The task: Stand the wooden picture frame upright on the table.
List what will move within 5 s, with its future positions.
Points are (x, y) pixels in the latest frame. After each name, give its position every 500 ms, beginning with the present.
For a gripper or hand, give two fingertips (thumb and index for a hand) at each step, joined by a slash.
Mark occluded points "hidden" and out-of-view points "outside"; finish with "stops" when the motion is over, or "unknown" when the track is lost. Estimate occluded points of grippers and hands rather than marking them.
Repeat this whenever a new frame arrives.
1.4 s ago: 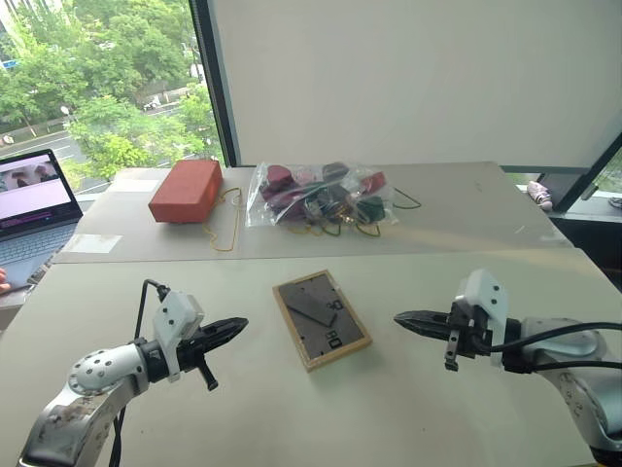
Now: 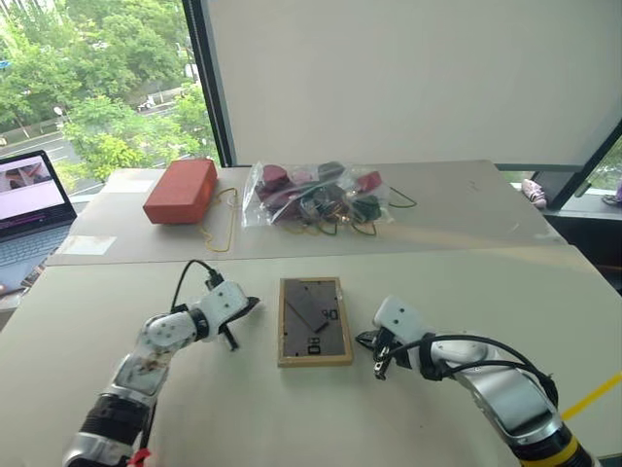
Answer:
wooden picture frame: (316, 321) (318, 322) (316, 322) (312, 320) (313, 318) (314, 318) (314, 318) (314, 318) (314, 318) (313, 312) (340, 269)
left gripper: (258, 298)/(259, 301) (279, 312)/(274, 340) (290, 320)/(281, 347) (290, 326)/(283, 342) (292, 326)/(285, 341) (293, 326)/(285, 341) (294, 326)/(287, 341) (294, 325)/(287, 341) (294, 325)/(288, 341) (292, 318)/(287, 342) (235, 286)/(255, 315)
right gripper: (357, 336)/(355, 339) (355, 336)/(354, 340) (360, 323)/(358, 326) (371, 295)/(369, 298) (317, 298)/(315, 300) (288, 310)/(286, 313) (297, 314)/(298, 327) (314, 313)/(319, 344) (330, 312)/(341, 360) (323, 316)/(329, 349) (346, 266)/(345, 286)
human hand: (4, 289)/(0, 278) (18, 284)/(14, 273) (18, 283)/(17, 271) (4, 282)/(8, 270) (8, 273)/(6, 266) (10, 289)/(12, 271) outside outside outside outside outside

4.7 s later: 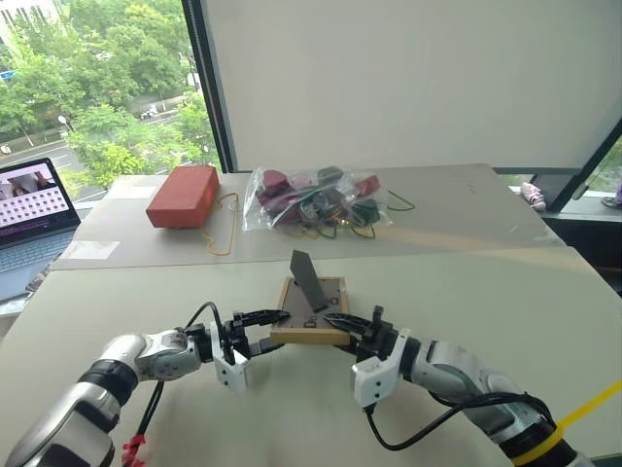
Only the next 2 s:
wooden picture frame: (313, 308) (336, 279) (328, 300) stops
left gripper: (291, 314)/(287, 342) (237, 293)/(257, 322) (242, 305)/(263, 336) (238, 303)/(261, 330) (210, 297)/(240, 308)
right gripper: (323, 317)/(328, 342) (345, 271)/(346, 283) (342, 284)/(351, 276) (348, 297)/(368, 273) (386, 315)/(407, 296)

